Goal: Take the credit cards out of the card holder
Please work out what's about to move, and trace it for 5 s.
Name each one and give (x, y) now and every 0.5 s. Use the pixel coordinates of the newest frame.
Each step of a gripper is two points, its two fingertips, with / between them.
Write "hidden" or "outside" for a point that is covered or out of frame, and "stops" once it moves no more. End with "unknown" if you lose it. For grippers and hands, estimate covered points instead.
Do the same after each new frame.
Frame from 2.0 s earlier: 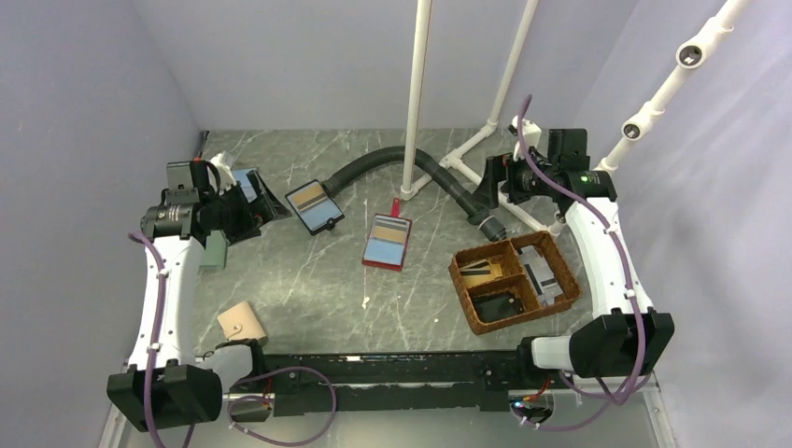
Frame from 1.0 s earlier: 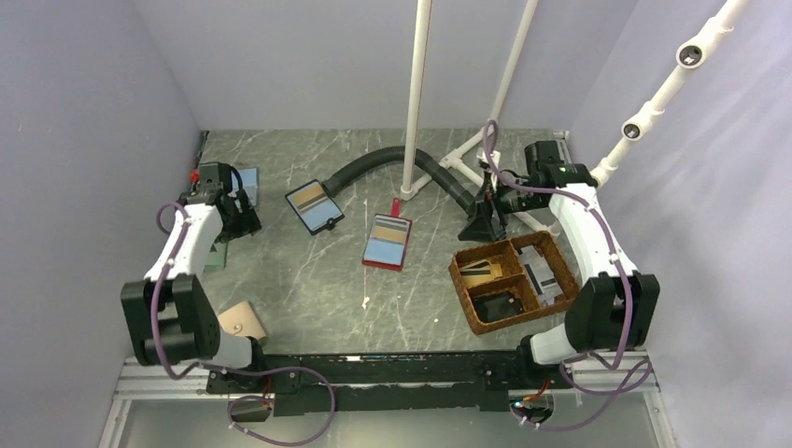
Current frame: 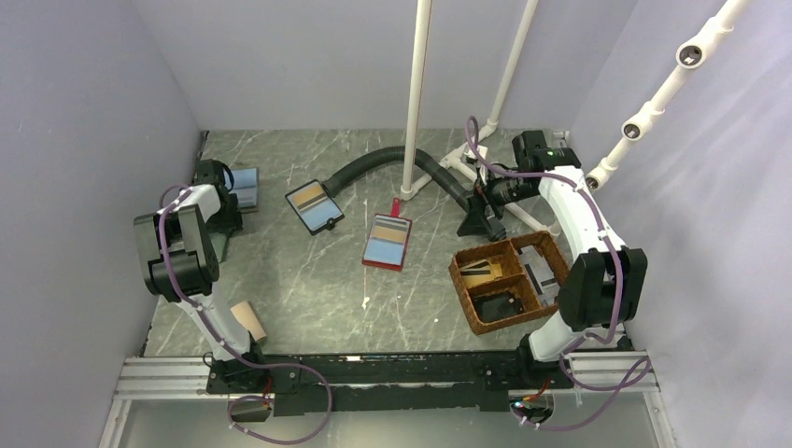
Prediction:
green card holder: (215, 248) (256, 244) (315, 248) (382, 279) (380, 297) (374, 304) (370, 303) (372, 302) (375, 300) stops
robot's left gripper: (202, 239)/(230, 235) (218, 228)/(221, 227) (331, 232)/(331, 232) (386, 266)/(386, 266) (382, 281)/(384, 280) (356, 293)/(374, 286) (346, 317)/(364, 304) (355, 319)/(368, 309) (367, 311)/(367, 311) stops
robot's right gripper: (458, 232)/(465, 209) (455, 227)/(461, 204) (455, 240)/(459, 216) (453, 255)/(455, 231) (452, 262)/(455, 237) (438, 289)/(435, 259) (407, 317)/(403, 288) (396, 315)/(395, 289) (390, 317)/(389, 292) (386, 311)/(386, 290) (379, 305)/(379, 290)

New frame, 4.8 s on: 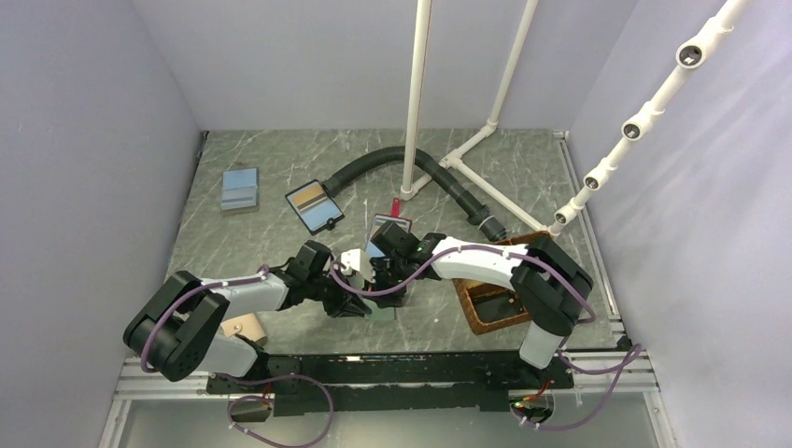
robot's left gripper: (368, 312)/(368, 312) (368, 312)/(368, 312) (366, 311)/(366, 311) (351, 301)/(367, 291) (333, 299)/(360, 286) (333, 304)/(362, 296) (353, 305)/(388, 312) (368, 306)/(397, 317) (377, 306)/(391, 313) (383, 303)/(383, 303) (367, 298)/(367, 298)
robot's right gripper: (380, 307)/(380, 289) (380, 301)/(380, 299) (401, 295)/(401, 295) (416, 314)/(416, 303) (411, 286)/(409, 274) (430, 274)/(429, 258) (434, 268)/(435, 252) (434, 265)/(436, 250) (436, 265)/(438, 250) (436, 266)/(438, 251) (414, 290)/(414, 278)

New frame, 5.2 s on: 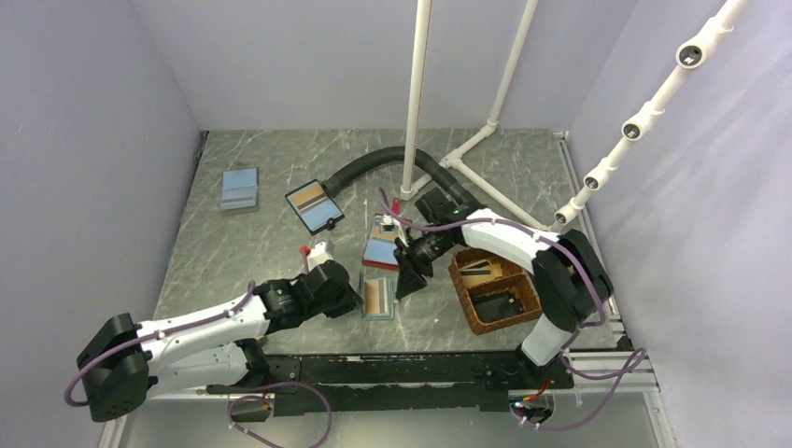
green card holder: (376, 298) (374, 297) (374, 297) (377, 296) (376, 296) (375, 297) (371, 298) (364, 301) stops
robot's left gripper: (361, 301)/(362, 300) (352, 312)/(362, 307) (351, 313)/(362, 307) (352, 308)/(362, 302) (340, 314)/(355, 306) (352, 309)/(372, 301) (331, 321)/(345, 312) (328, 319)/(336, 314) (328, 322)/(330, 320) (328, 316)/(338, 310) (334, 304)/(343, 297)
robot's right gripper: (397, 296)/(397, 288) (382, 297)/(385, 291) (378, 302)/(383, 295) (379, 301)/(385, 295) (379, 302)/(385, 295) (378, 302)/(384, 295) (379, 301)/(386, 294) (380, 297)/(387, 288) (377, 289)/(381, 282) (350, 296)/(351, 295) (346, 305)/(347, 303)

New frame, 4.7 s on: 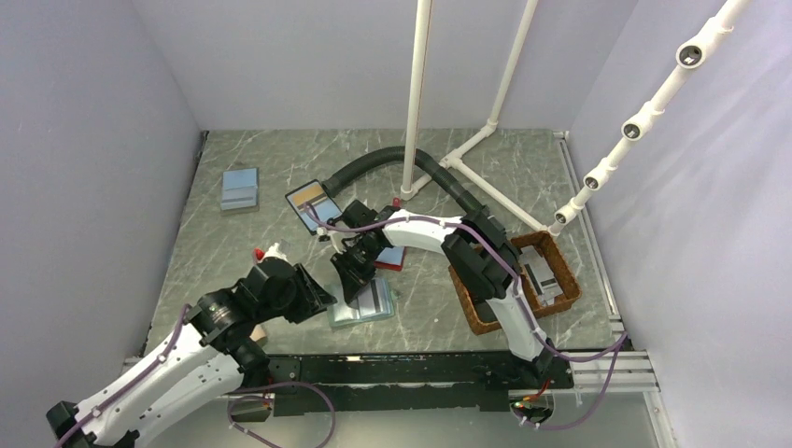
green card holder: (360, 302) (360, 302) (360, 302) (360, 302) (360, 302) (362, 301) (355, 305) (350, 310) stops
grey card with black stripe: (371, 297) (371, 297) (371, 297) (370, 297) (369, 298) (369, 298) (361, 301) (355, 306) (350, 310) stops
robot's left gripper: (326, 305)/(335, 299) (344, 305)/(354, 298) (352, 301)/(362, 294) (356, 302)/(366, 295) (359, 302)/(366, 297) (361, 300)/(361, 300) (352, 302)/(352, 302) (347, 308)/(347, 308) (342, 312)/(342, 312) stops
robot's right gripper: (346, 302)/(348, 301) (347, 297)/(349, 294) (373, 297)/(376, 293) (378, 292)/(380, 290) (379, 293)/(379, 293) (379, 293)/(379, 293) (372, 297)/(372, 297) (370, 300)/(370, 300) (371, 301)/(371, 301) (377, 299)/(381, 293) (365, 301)/(366, 298)

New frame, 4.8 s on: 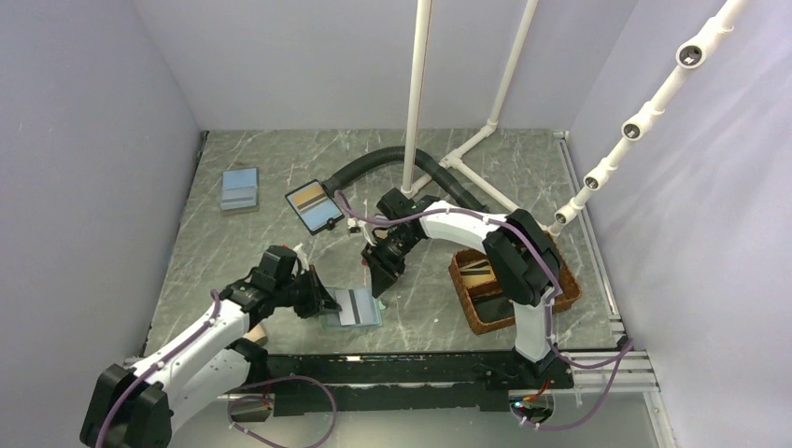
grey card with black stripe: (346, 307) (340, 309) (333, 310) (327, 312) (336, 292) (351, 267) (367, 249) (408, 243) (462, 243) (517, 249) (532, 258)
robot's left gripper: (340, 308)/(340, 308) (334, 310)/(334, 310) (327, 316)/(327, 316) (324, 313)/(324, 313) (330, 293)/(330, 293) (345, 266)/(345, 266) (360, 252)/(360, 252) (347, 242)/(366, 244) (320, 246)/(348, 245) (325, 249)/(355, 252) (324, 248)/(353, 252)
robot's right gripper: (373, 296)/(375, 292) (360, 310)/(361, 310) (362, 309)/(362, 309) (362, 309)/(362, 309) (368, 294)/(372, 289) (382, 276)/(382, 264) (379, 263)/(377, 254) (395, 246)/(395, 246) (473, 248)/(473, 248) (523, 256)/(523, 256) (539, 263)/(539, 263)

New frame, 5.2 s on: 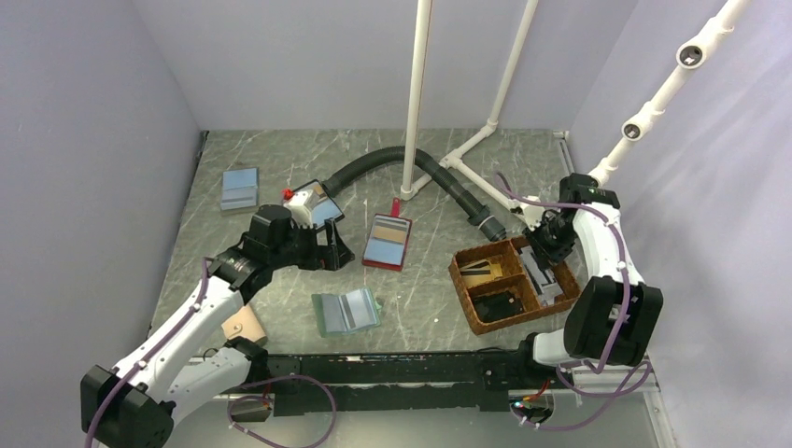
robot's left gripper: (324, 253)/(353, 255) (327, 280)/(354, 272) (342, 303)/(360, 293) (339, 320)/(361, 310) (344, 320)/(364, 310) (350, 320)/(370, 309) (350, 319)/(370, 308) (341, 322)/(356, 308) (343, 319)/(357, 302) (340, 320)/(355, 299) (338, 316)/(352, 294)
robot's right gripper: (541, 269)/(542, 268) (530, 268)/(542, 258) (463, 273)/(466, 251) (392, 290)/(393, 286) (371, 297)/(372, 297) (367, 297)/(370, 296) (366, 296)/(369, 295) (367, 297)/(370, 296) (361, 303)/(363, 302) (358, 302)/(360, 301) (355, 313)/(356, 313)

